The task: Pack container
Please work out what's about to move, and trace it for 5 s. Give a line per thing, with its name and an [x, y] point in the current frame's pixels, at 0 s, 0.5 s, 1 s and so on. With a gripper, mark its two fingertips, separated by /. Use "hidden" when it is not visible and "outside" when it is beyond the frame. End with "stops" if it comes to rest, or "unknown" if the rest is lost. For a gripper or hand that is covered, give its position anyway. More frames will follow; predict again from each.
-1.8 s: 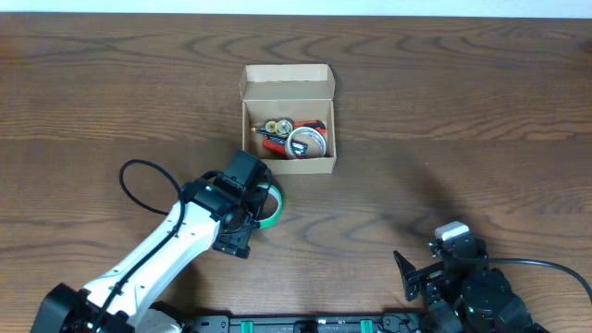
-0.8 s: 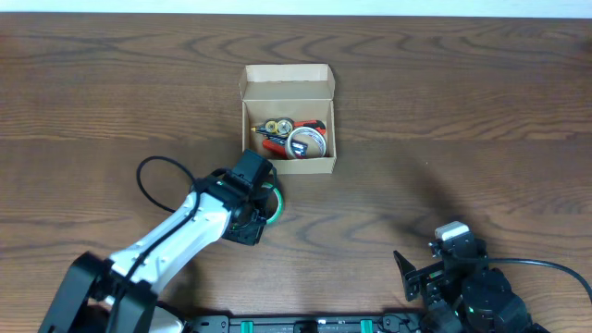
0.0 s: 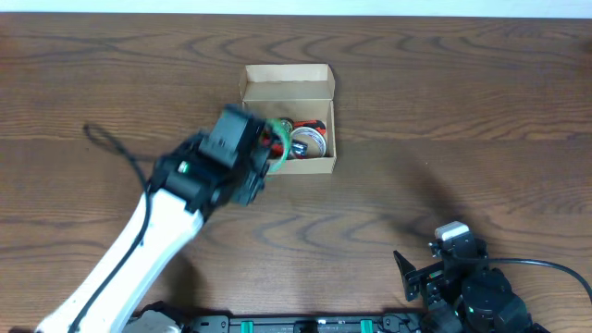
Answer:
green tape roll: [265, 146] [274, 132] [277, 125] stops
robot's left gripper: [258, 167]/[258, 166] [268, 142]/[268, 141] [269, 144]/[269, 143] [266, 150]/[272, 139] [267, 134]/[279, 115] [235, 142]/[262, 102] [208, 134]/[251, 104] [201, 152]/[246, 123] [201, 153]/[246, 124] [202, 152]/[247, 123] [162, 105]/[177, 89]
robot's right gripper: [396, 253]/[445, 234] [396, 253]/[445, 234] [396, 253]/[445, 234] [396, 253]/[445, 234] [396, 253]/[445, 234] [396, 253]/[445, 234] [396, 253]/[445, 234] [396, 253]/[445, 234] [382, 242]/[429, 218] [365, 208]/[414, 184] [338, 113]/[373, 101]

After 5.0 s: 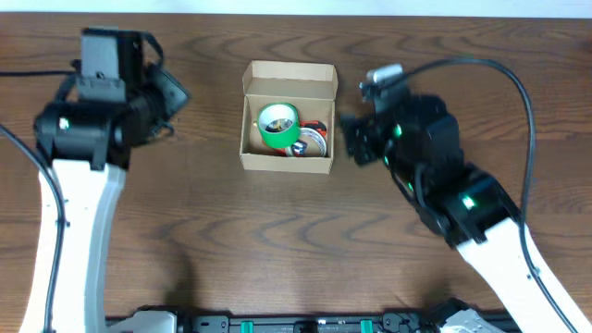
cardboard box with hinged lid: [289, 117] [289, 117] [289, 117] [289, 117] [289, 115] [289, 109] [289, 103] [288, 96] [288, 99] [284, 123] [283, 129]
robot's left gripper: [162, 105]/[177, 89] [180, 83]/[181, 82] [219, 97]/[219, 97] [238, 98]/[238, 98] [249, 98]/[249, 97] [252, 87]/[252, 87] [254, 74]/[254, 73] [248, 69]/[248, 69] [252, 56]/[252, 56] [248, 82]/[248, 81] [215, 109]/[215, 108]
robot's right gripper: [338, 113]/[373, 101] [372, 86]/[372, 86] [356, 98]/[356, 98] [343, 106]/[343, 106] [329, 102]/[329, 102] [331, 89]/[331, 89] [334, 77]/[334, 77] [337, 67]/[337, 67] [330, 63]/[330, 63] [325, 74]/[325, 74] [295, 101]/[295, 101]

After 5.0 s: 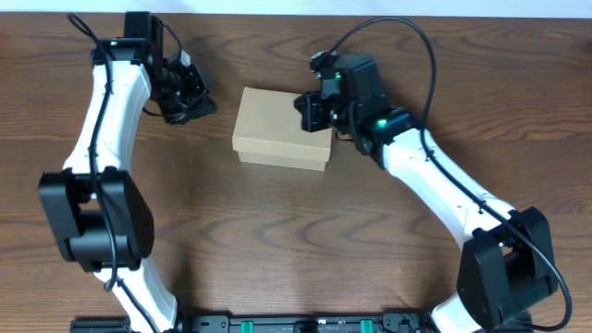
robot's left gripper: [215, 109]/[215, 108] [189, 124]/[189, 123] [186, 128]/[187, 128] [159, 132]/[199, 108] [157, 114]/[201, 91] [97, 130]/[158, 111] [86, 252]/[151, 237] [114, 300]/[171, 290] [114, 300]/[169, 287] [95, 271]/[151, 253] [112, 225]/[164, 213]
robot's right gripper: [295, 101]/[295, 101] [277, 124]/[277, 124] [279, 138]/[279, 138] [245, 128]/[282, 113] [276, 112]/[317, 89] [343, 146]/[390, 109] [385, 240]/[432, 201] [390, 261]/[436, 225] stops

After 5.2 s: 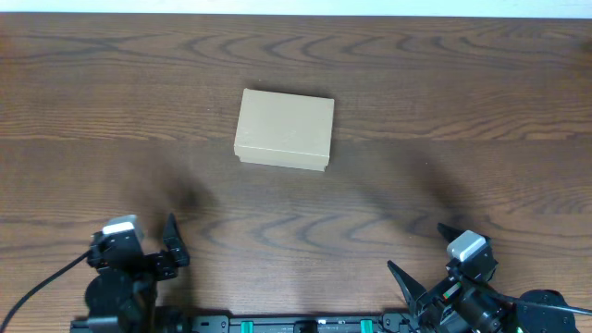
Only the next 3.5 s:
robot's left gripper: [120, 227]/[171, 217] [136, 233]/[182, 224] stops
robot's right gripper: [390, 262]/[436, 226] [390, 262]/[436, 226] [390, 262]/[436, 226] [391, 262]/[437, 227] [399, 229]/[448, 217] [395, 233]/[440, 227] stops

